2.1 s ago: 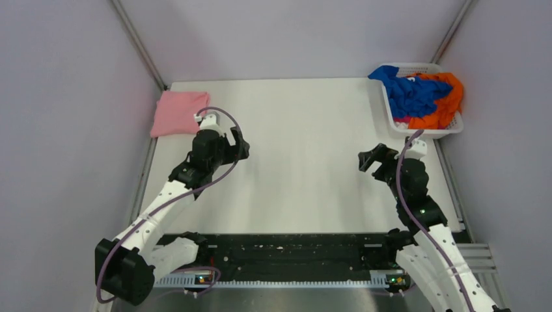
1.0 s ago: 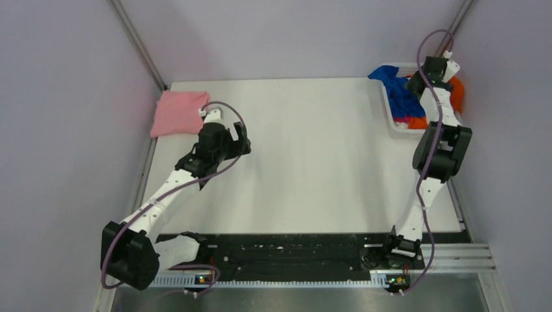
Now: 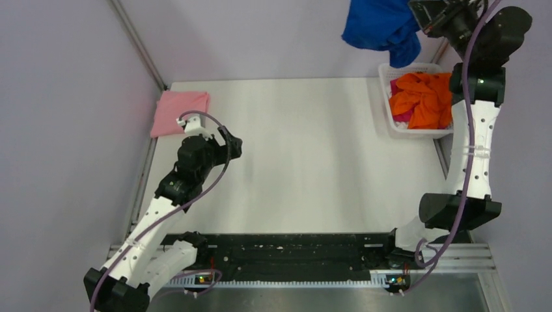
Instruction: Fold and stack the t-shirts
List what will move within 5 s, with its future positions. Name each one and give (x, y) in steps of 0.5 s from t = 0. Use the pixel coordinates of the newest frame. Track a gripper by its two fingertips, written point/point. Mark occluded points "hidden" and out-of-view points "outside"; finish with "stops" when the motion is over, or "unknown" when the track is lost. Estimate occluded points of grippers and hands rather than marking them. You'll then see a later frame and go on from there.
blue printed t-shirt: (383, 24) (306, 111) (310, 161) (311, 161) (311, 161) (310, 159) (306, 146) (297, 134) (291, 123) (290, 80) (290, 153)
robot's left gripper: (217, 147)/(240, 140) (210, 154)/(232, 144) (241, 179)/(261, 172) (267, 186)/(285, 182) (286, 178)/(286, 178) (266, 161)/(266, 161) (220, 110)/(220, 110) (152, 94)/(152, 94) (198, 44)/(198, 44) (174, 67)/(174, 67) (209, 159)/(214, 156)
robot's right gripper: (409, 2)/(410, 2) (332, 95)/(345, 98) (318, 147)/(341, 144) (300, 176)/(315, 168) (315, 162)/(316, 162) (345, 146)/(346, 146) (372, 108)/(373, 108) (416, 90)/(416, 90) (363, 56)/(364, 56) (386, 62)/(386, 62) (357, 142)/(367, 145)

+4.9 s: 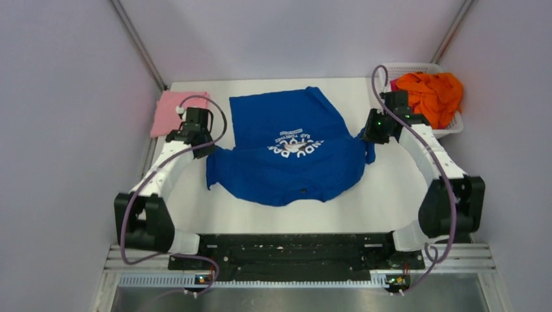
blue printed t-shirt: (289, 150) (293, 168) (292, 166) (290, 160) (291, 166) (293, 167) (293, 164) (295, 161) (301, 159) stops
robot's left gripper: (208, 151)/(209, 151) (210, 148)/(231, 138) (247, 134)/(266, 125) (252, 159)/(270, 150) (288, 198)/(307, 194) (263, 169)/(283, 164) (237, 168)/(257, 159) (231, 155)/(251, 146) (229, 151)/(249, 143) (216, 175)/(237, 164) (201, 211)/(215, 197)
robot's right gripper: (361, 137)/(366, 139) (357, 140)/(380, 146) (337, 172)/(361, 178) (326, 142)/(348, 146) (303, 105)/(323, 104) (316, 105)/(339, 103) (318, 173)/(341, 172) (341, 162)/(365, 167) (354, 155)/(378, 159) (342, 162)/(367, 166) (331, 181)/(355, 180)

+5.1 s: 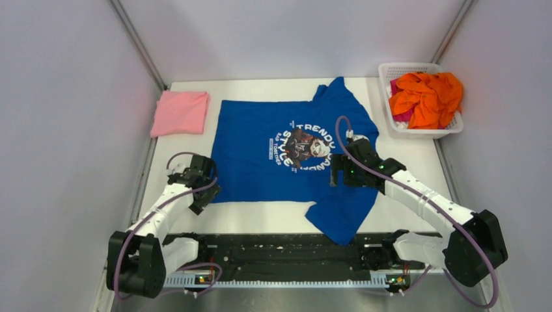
robot's left gripper: (202, 209)/(214, 195) (205, 204)/(212, 195) (210, 192)/(210, 192) (211, 193)/(211, 193) (212, 192)/(212, 192) (211, 193)/(211, 193) (205, 205)/(205, 205) (212, 198)/(212, 198) (213, 169)/(213, 169) (208, 159)/(208, 159) (209, 160)/(211, 158)
robot's right gripper: (331, 181)/(356, 181) (333, 183)/(357, 183) (335, 188)/(360, 187) (326, 224)/(343, 216) (338, 234)/(347, 230) (343, 226)/(343, 226) (348, 249)/(349, 249) (336, 219)/(336, 219) (339, 177)/(339, 177) (348, 158)/(348, 158) (345, 148)/(351, 148)

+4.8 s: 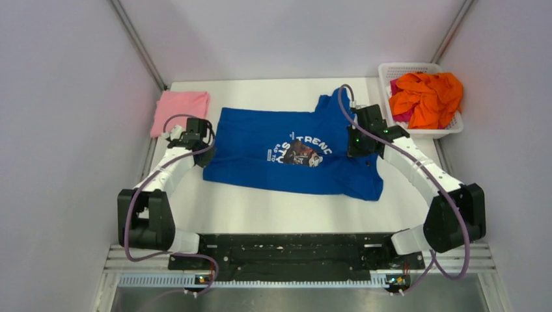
blue printed t-shirt: (301, 149) (301, 149) (301, 149) (303, 155) (309, 171) stops
robot's left gripper: (209, 159)/(209, 159) (201, 155)/(216, 138) (223, 161)/(239, 145) (226, 174)/(242, 158) (232, 197)/(248, 181) (231, 199)/(248, 182) (217, 151)/(236, 136) (210, 150)/(229, 138) (207, 151)/(226, 138) (210, 151)/(225, 141) (211, 147)/(222, 139)
robot's right gripper: (348, 153)/(349, 153) (348, 127)/(371, 130) (324, 162)/(346, 162) (331, 169)/(354, 173) (346, 180)/(369, 187) (350, 176)/(374, 185) (335, 119)/(359, 121) (307, 118)/(327, 117) (291, 121)/(309, 118) (299, 107)/(319, 103) (312, 99)/(333, 96)

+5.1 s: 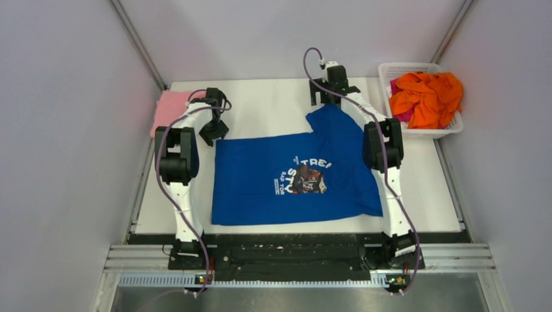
robot's left gripper: (211, 146)/(221, 139) (216, 145)/(222, 141) (219, 144)/(219, 144) (220, 143)/(220, 143) (220, 131)/(220, 131) (222, 138)/(222, 138) (220, 153)/(220, 153) (219, 168)/(219, 168) (207, 182)/(223, 172) (216, 167)/(235, 153) (224, 182)/(243, 169)
robot's right gripper: (311, 101)/(331, 98) (311, 107)/(331, 103) (316, 110)/(336, 106) (328, 114)/(328, 114) (334, 98)/(334, 98) (337, 113)/(337, 113) (347, 126)/(347, 126) (354, 150)/(355, 150) (342, 182)/(360, 182) (330, 158)/(354, 161) (315, 184)/(337, 180)

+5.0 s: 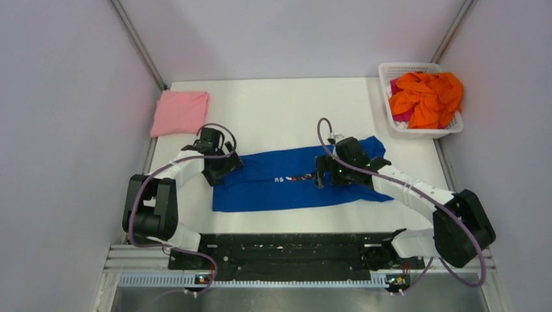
blue printed t-shirt: (304, 178) (304, 178) (304, 178) (303, 168) (301, 159) (299, 150) (299, 150) (299, 150) (299, 151) (299, 155) (299, 156)
robot's left gripper: (224, 182)/(243, 169) (224, 179)/(243, 166) (227, 173)/(245, 161) (227, 181)/(245, 168) (259, 202)/(279, 193) (298, 208)/(319, 204) (286, 198)/(308, 197) (261, 213)/(278, 211) (269, 213)/(274, 213) (270, 218)/(270, 218) (273, 220)/(273, 220)
robot's right gripper: (315, 183)/(337, 179) (315, 183)/(338, 178) (331, 173)/(355, 180) (336, 168)/(359, 177) (315, 119)/(336, 124) (297, 97)/(316, 100) (314, 85)/(337, 85) (315, 190)/(336, 190) (315, 216)/(329, 216) (324, 221)/(325, 222) (323, 226)/(324, 226)

